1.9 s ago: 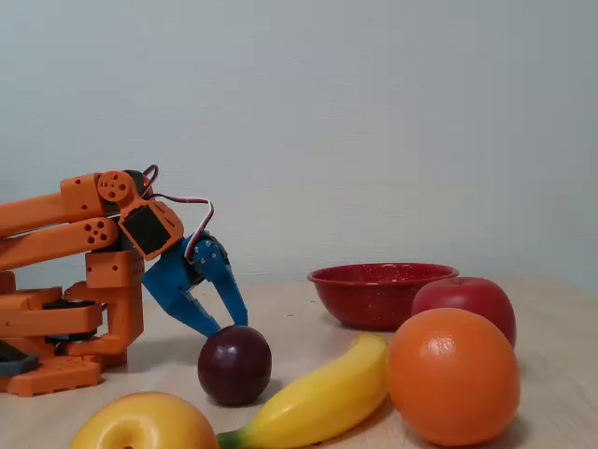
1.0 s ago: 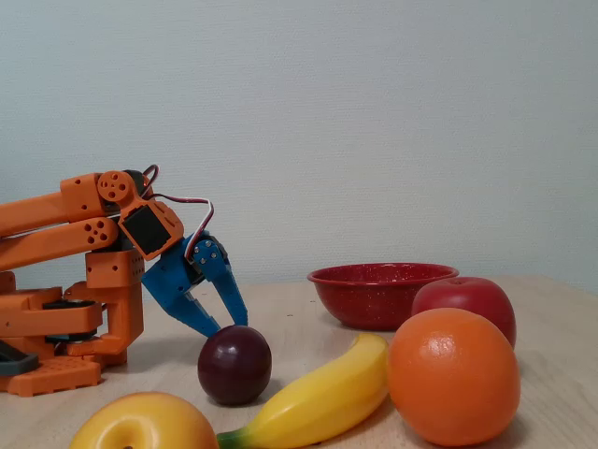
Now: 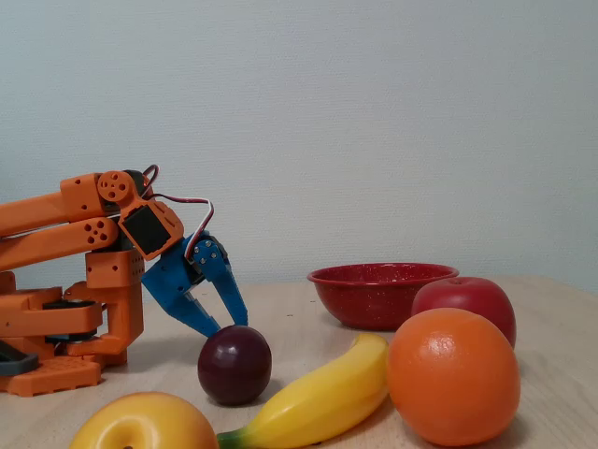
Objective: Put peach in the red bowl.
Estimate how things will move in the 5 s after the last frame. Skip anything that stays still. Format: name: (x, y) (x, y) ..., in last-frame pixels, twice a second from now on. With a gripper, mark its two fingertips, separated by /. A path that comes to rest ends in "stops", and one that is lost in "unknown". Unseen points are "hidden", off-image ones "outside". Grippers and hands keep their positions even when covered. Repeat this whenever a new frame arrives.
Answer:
gripper: (232, 367)/(232, 367) (232, 367)/(232, 367) (228, 315)/(228, 315) (223, 240)/(223, 240) (172, 204)/(172, 204) (102, 244)/(102, 244) (58, 285)/(58, 285) (53, 295)/(82, 293) (49, 334)/(182, 336) (42, 401)/(212, 395) (41, 447)/(217, 441)

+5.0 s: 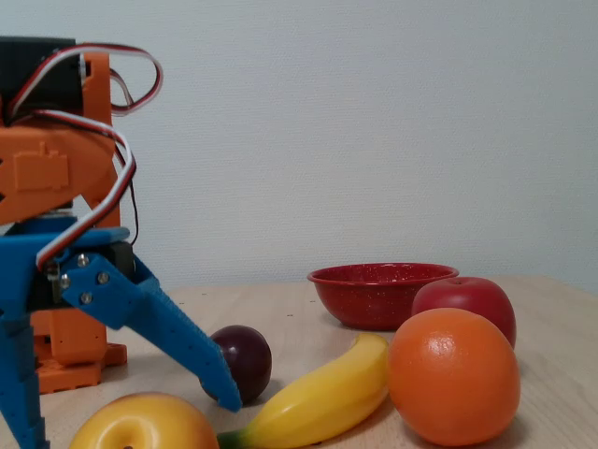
yellow peach: (144, 447) (144, 447) (134, 447) (129, 447) (132, 447) (132, 447) (124, 401) (114, 300) (118, 224) (378, 146) (381, 156)
gripper: (41, 447)/(217, 441) outside outside outside outside outside outside (46, 283)/(181, 262) (80, 259)/(202, 232) (355, 184)/(434, 134) (362, 188)/(417, 146)

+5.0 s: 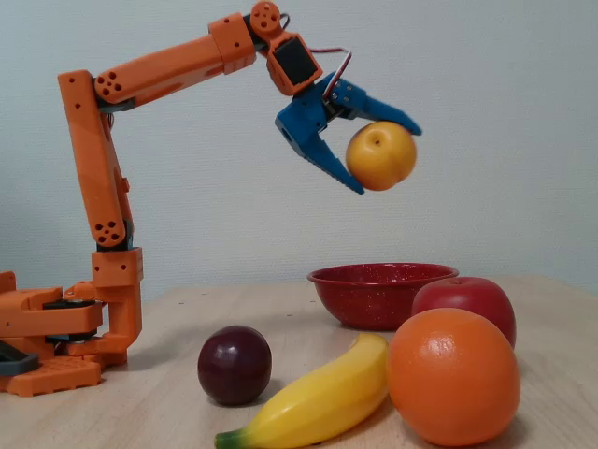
yellow peach: (381, 156) (363, 172) (372, 213) (385, 254) (386, 277) (401, 289) (405, 291) stops
gripper: (362, 188)/(417, 146) (344, 191)/(393, 155) (346, 222)/(394, 191) (365, 277)/(412, 255) (360, 306)/(406, 288) (366, 294)/(414, 273) (374, 207)/(389, 194) (340, 157)/(340, 157) (266, 216)/(266, 216) (233, 267)/(233, 267) (223, 309)/(223, 309)

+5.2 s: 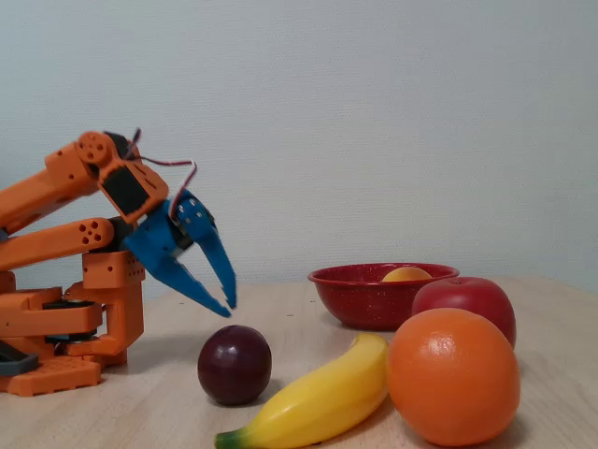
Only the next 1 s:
gripper: (229, 318)/(229, 318) (253, 346)/(253, 346) (250, 363)/(250, 363)

